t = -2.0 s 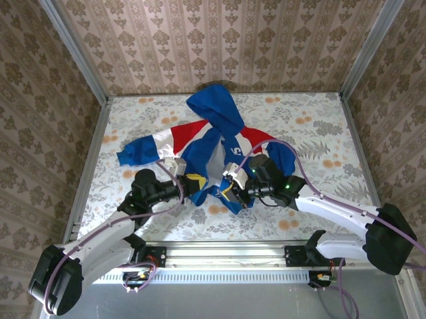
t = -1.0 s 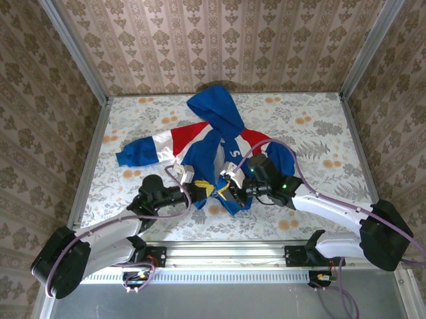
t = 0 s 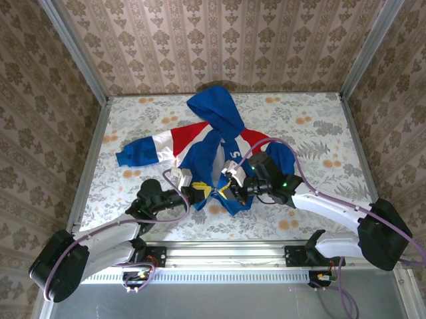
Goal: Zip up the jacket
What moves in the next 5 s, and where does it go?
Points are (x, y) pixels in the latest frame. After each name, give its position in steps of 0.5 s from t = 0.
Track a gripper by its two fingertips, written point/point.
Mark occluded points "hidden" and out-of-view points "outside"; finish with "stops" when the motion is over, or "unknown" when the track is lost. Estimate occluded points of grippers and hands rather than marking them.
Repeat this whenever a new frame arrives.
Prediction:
robot's left gripper: (210, 188)/(210, 188) (210, 187)/(210, 187) (209, 187)/(209, 188) (209, 187)/(209, 187) (209, 188)/(209, 188) (208, 187)/(208, 187) (208, 187)/(209, 188) (208, 189)/(208, 189) (208, 190)/(208, 190) (208, 196)/(208, 196) (209, 199)/(209, 199)

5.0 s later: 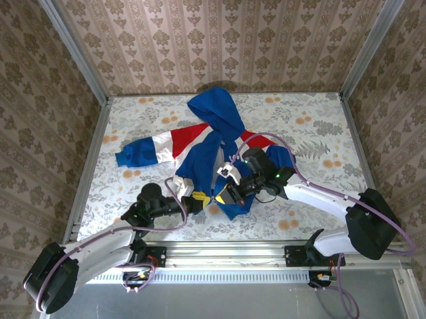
robot's left gripper: (209, 199)/(209, 199) (207, 197)/(207, 198) (210, 200)/(210, 200) (201, 192)/(207, 202) (189, 185)/(195, 188) (198, 192)/(201, 193) (203, 194)/(203, 194) (206, 201)/(206, 201) (207, 206)/(207, 206) (205, 203)/(206, 203) (203, 202)/(203, 202)
robot's right gripper: (217, 198)/(217, 197) (216, 199)/(216, 199) (218, 199)/(218, 199) (214, 197)/(214, 197) (211, 197)/(212, 197) (211, 197)/(211, 196) (211, 198)/(211, 197) (211, 199)/(212, 199) (211, 198)/(212, 196) (213, 192)/(219, 188) (215, 199)/(221, 192)

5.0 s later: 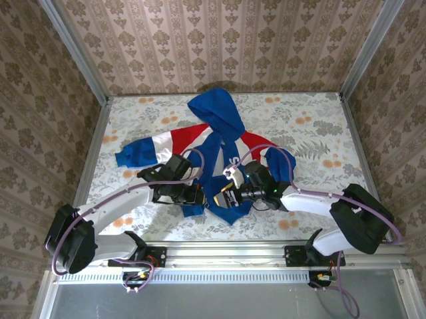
robot's right gripper: (215, 198)/(222, 191) (212, 205)/(217, 199) (204, 208)/(211, 200) (206, 203)/(209, 200) (209, 202)/(210, 200) (212, 206)/(214, 203) (210, 209)/(213, 204) (206, 209)/(209, 204) (208, 207)/(208, 206) (212, 205)/(212, 204) (213, 207)/(214, 205)

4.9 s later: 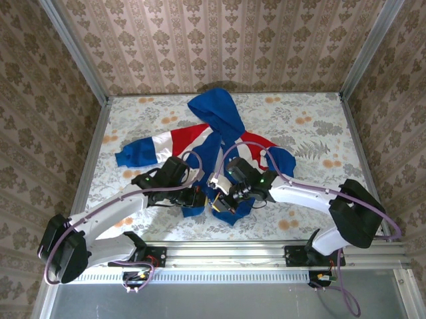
robot's right gripper: (214, 206)/(214, 205) (211, 207)/(212, 205) (216, 204)/(218, 199) (208, 209)/(210, 206) (207, 210)/(211, 206) (210, 207)/(214, 203) (210, 211)/(214, 207) (205, 209)/(210, 205) (212, 200)/(212, 200) (214, 200)/(214, 200) (215, 203)/(216, 203)

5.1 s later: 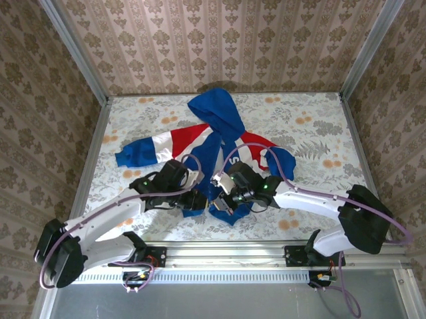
robot's left gripper: (204, 204)/(206, 205) (197, 206)/(204, 206) (200, 207)/(206, 208) (205, 206)/(205, 206) (204, 204)/(205, 204) (204, 204)/(204, 204) (200, 205)/(203, 205) (198, 200)/(203, 199) (200, 201)/(202, 201) (199, 204)/(199, 204) (196, 211)/(196, 211)
robot's right gripper: (215, 203)/(216, 202) (213, 207)/(213, 207) (210, 205)/(210, 205) (209, 203)/(209, 203) (209, 198)/(209, 197) (209, 196)/(209, 196) (209, 193)/(209, 192) (206, 195)/(206, 195) (205, 198)/(205, 198) (206, 194)/(206, 194) (206, 186)/(206, 186)

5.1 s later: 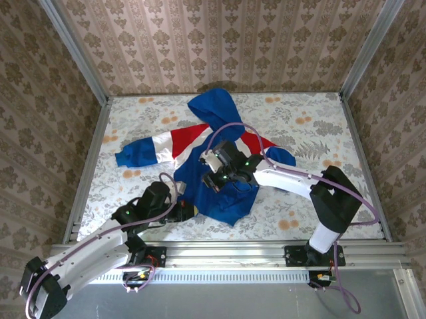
robot's left gripper: (196, 211)/(196, 211) (193, 213)/(193, 213) (190, 215)/(190, 215) (187, 216)/(188, 216) (185, 214)/(185, 214) (183, 211)/(185, 211) (163, 192)/(177, 191) (132, 158)/(158, 157) (126, 163)/(153, 163) (131, 162)/(155, 163) (126, 153)/(149, 153)
robot's right gripper: (207, 180)/(207, 180) (214, 162)/(214, 162) (227, 145)/(227, 145) (237, 130)/(237, 130) (235, 127)/(235, 127) (236, 126)/(239, 125) (246, 122)/(262, 117) (270, 142)/(293, 138) (288, 153)/(313, 154) (288, 151)/(312, 153) (287, 146)/(310, 147)

